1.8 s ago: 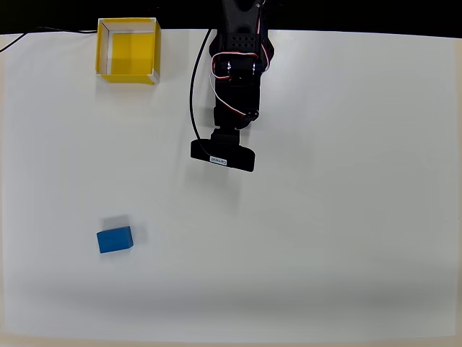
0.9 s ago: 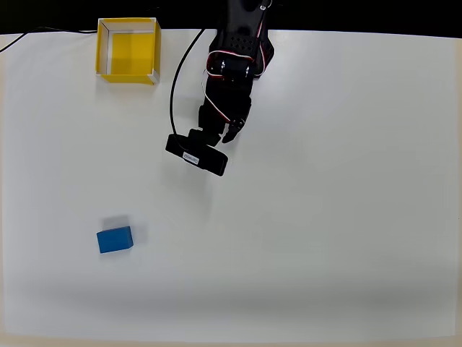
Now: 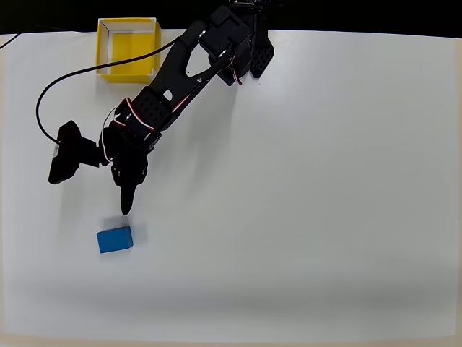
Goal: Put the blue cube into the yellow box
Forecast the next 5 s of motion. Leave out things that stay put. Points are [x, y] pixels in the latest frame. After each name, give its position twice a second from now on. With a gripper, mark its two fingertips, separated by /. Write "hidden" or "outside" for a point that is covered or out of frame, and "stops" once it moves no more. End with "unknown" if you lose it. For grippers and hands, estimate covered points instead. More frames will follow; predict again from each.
blue cube: [115, 239] [115, 239] [115, 239] [115, 239] [115, 239] [115, 240] [116, 241] [115, 239] [115, 236] [110, 209] [85, 137]
gripper: [117, 175]/[123, 212] [119, 198]/[122, 237] [117, 220]/[125, 262] [109, 224]/[119, 265] [105, 227]/[113, 262] [107, 229]/[115, 260] [111, 232]/[116, 254] [111, 232]/[116, 250] [114, 227]/[120, 244] [107, 215]/[116, 233] [80, 136]/[87, 155]

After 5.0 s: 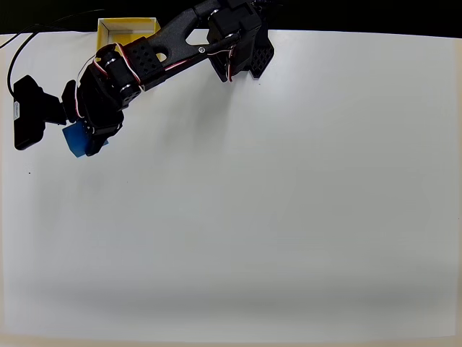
blue cube: [85, 137] [84, 71] [105, 46] [113, 50] [119, 51] [122, 65] stops
gripper: [80, 136]/[87, 155] [81, 63]/[82, 83] [103, 39]/[101, 58] [110, 43]/[108, 62] [116, 43]/[114, 63] [117, 42]/[116, 60] [118, 39]/[118, 39] [150, 125]/[150, 125] [229, 150]/[229, 150] [235, 136]/[235, 136] [235, 129]/[235, 129]

